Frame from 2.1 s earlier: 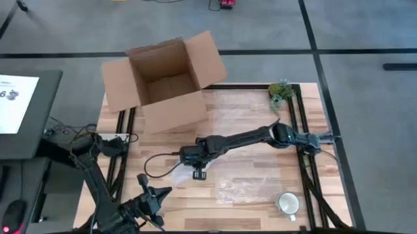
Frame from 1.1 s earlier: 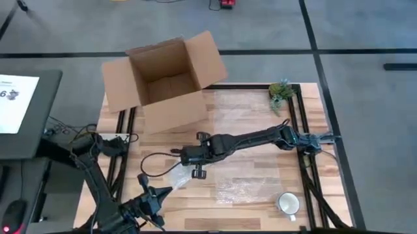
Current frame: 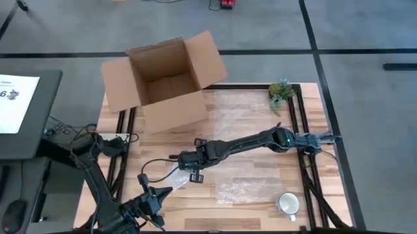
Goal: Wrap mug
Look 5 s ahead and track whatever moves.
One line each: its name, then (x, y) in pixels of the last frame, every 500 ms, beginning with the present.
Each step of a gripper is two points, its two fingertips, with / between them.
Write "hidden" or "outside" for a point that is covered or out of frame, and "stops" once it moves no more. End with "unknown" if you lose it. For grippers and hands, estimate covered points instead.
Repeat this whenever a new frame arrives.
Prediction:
bubble-wrapped mug: (184, 172) (184, 172) (184, 171) (185, 170) (186, 168) (190, 169) (191, 168) (192, 167) (193, 166) (194, 166) (191, 170)
right gripper: (169, 157)/(177, 170) (172, 157)/(178, 170) (174, 157)/(177, 171) (173, 160)/(175, 174) (173, 159)/(176, 173) (166, 166)/(176, 177) (164, 166)/(174, 175) (164, 166)/(172, 172) (164, 165)/(170, 169) (164, 164)/(169, 167) (166, 162)/(176, 170)

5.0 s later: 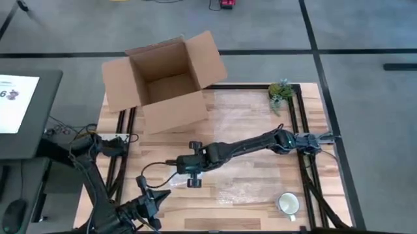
bubble-wrapped mug: (191, 170) (191, 169) (192, 172) (193, 172) (194, 173) (195, 174) (195, 173) (195, 173) (194, 171) (189, 172) (182, 176)
left gripper: (171, 190)/(171, 192) (171, 190)/(171, 192) (171, 190)/(171, 192) (171, 191)/(171, 193) (170, 191)/(170, 193) (170, 192)/(170, 194) (183, 181)/(184, 190) (194, 172)/(195, 185) (190, 171)/(189, 182) (182, 172)/(179, 182) (177, 174)/(173, 183)
right gripper: (166, 162)/(176, 170) (166, 166)/(176, 174) (169, 167)/(179, 175) (174, 175)/(185, 183) (179, 183)/(190, 190) (189, 196)/(199, 203) (205, 208)/(210, 217) (217, 217)/(220, 227) (216, 217)/(219, 227) (216, 202)/(218, 211) (217, 187)/(216, 194)

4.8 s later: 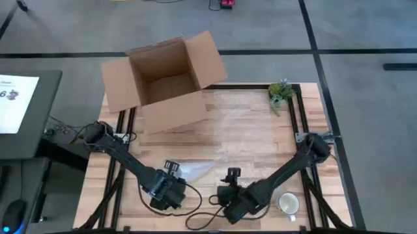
bubble-wrapped mug: (184, 174) (180, 177) (177, 179) (177, 179) (181, 181) (184, 181) (182, 181) (183, 181) (186, 182) stops
left gripper: (178, 173)/(174, 183) (172, 174)/(169, 185) (164, 175)/(163, 187) (158, 178)/(158, 189) (167, 179)/(167, 185) (175, 179)/(175, 182) (169, 175)/(169, 178) (172, 175)/(172, 177) (183, 177)/(183, 179) (190, 178)/(190, 180) (188, 177)/(188, 179)
right gripper: (217, 189)/(217, 197) (215, 182)/(214, 189) (210, 173)/(210, 181) (208, 172)/(207, 180) (203, 175)/(202, 180) (200, 177)/(200, 180) stops

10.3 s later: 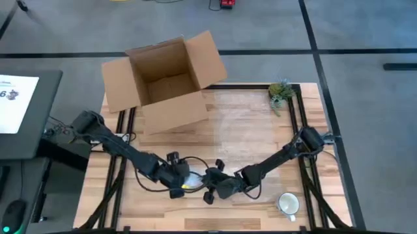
bubble-wrapped mug: (190, 179) (185, 177) (184, 176) (184, 175) (184, 176) (184, 177) (183, 179) stops
left gripper: (190, 174)/(190, 177) (179, 173)/(179, 176) (157, 176)/(157, 179) (154, 172)/(155, 175) (158, 171)/(159, 174) (162, 172)/(162, 174) (165, 173)/(165, 175) stops
right gripper: (201, 177)/(201, 181) (206, 174)/(205, 182) (213, 171)/(212, 181) (189, 168)/(190, 182) (177, 167)/(181, 182) (170, 167)/(177, 182) (164, 167)/(174, 182) stops

